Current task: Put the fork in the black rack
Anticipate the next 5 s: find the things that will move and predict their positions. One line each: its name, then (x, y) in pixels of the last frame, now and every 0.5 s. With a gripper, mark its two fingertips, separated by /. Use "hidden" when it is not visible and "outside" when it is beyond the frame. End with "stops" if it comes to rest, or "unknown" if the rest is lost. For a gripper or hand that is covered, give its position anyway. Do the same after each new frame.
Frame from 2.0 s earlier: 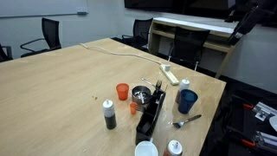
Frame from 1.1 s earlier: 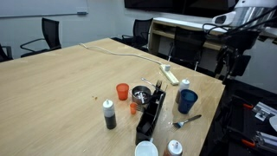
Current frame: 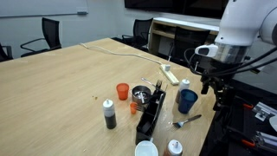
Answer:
gripper: (204, 95)/(216, 110) (193, 112)/(208, 128) (185, 115)/(199, 130) (185, 115)/(199, 130) (183, 112)/(195, 127) (183, 117)/(194, 131) (182, 120)/(194, 134) (183, 122)/(193, 134) (183, 123)/(187, 128) (185, 124)/(186, 125) (181, 121)/(181, 122)

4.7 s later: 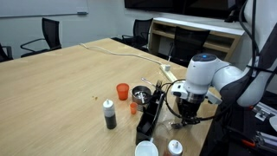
metal fork: (185, 124) (184, 120) (182, 115) (172, 110) (145, 104) (127, 113) (133, 118) (134, 122) (135, 121) (134, 128) (133, 138)
gripper: (184, 124)/(185, 125) (181, 121)/(182, 123) (186, 121)/(187, 123) (172, 106)/(173, 107) (142, 106)/(142, 108) (125, 110)/(126, 112) (132, 118)/(133, 119) (132, 121)/(133, 123) (134, 121)/(135, 122) (134, 119)/(135, 120) (131, 117)/(138, 123)

